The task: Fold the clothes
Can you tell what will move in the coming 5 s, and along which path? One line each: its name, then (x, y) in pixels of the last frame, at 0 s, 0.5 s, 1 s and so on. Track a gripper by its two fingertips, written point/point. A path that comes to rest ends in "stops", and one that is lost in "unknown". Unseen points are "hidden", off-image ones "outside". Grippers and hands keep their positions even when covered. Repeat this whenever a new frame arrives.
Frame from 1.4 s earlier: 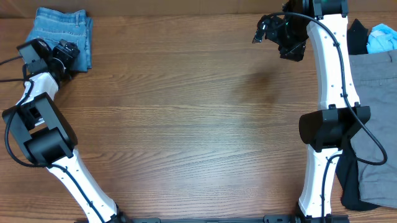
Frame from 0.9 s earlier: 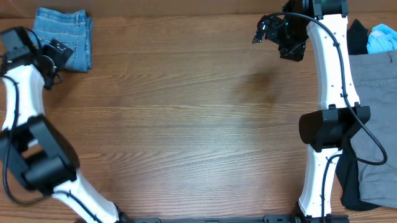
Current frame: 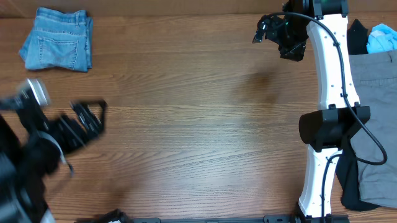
robot's left gripper: (79, 124)/(108, 106) (94, 149)/(121, 131) (108, 129)/(139, 127) (107, 118)/(139, 120) (94, 131)/(126, 126) (92, 136)/(125, 130) stops
robot's right gripper: (254, 42)/(281, 56) (254, 42)/(281, 56) (254, 42)/(281, 56) (254, 42)/(281, 56) (254, 42)/(281, 56) (254, 42)/(281, 56) (254, 42)/(281, 56) (241, 41)/(270, 52) (255, 28)/(296, 35) (302, 76)/(339, 88) (291, 128)/(322, 131)

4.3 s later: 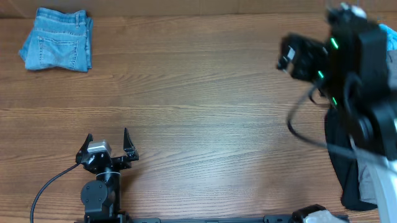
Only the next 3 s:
robot's right gripper: (285, 47)/(326, 57) (298, 117)/(330, 124) (286, 126)/(315, 127) (291, 122)/(320, 123) (291, 124)/(319, 126) stops

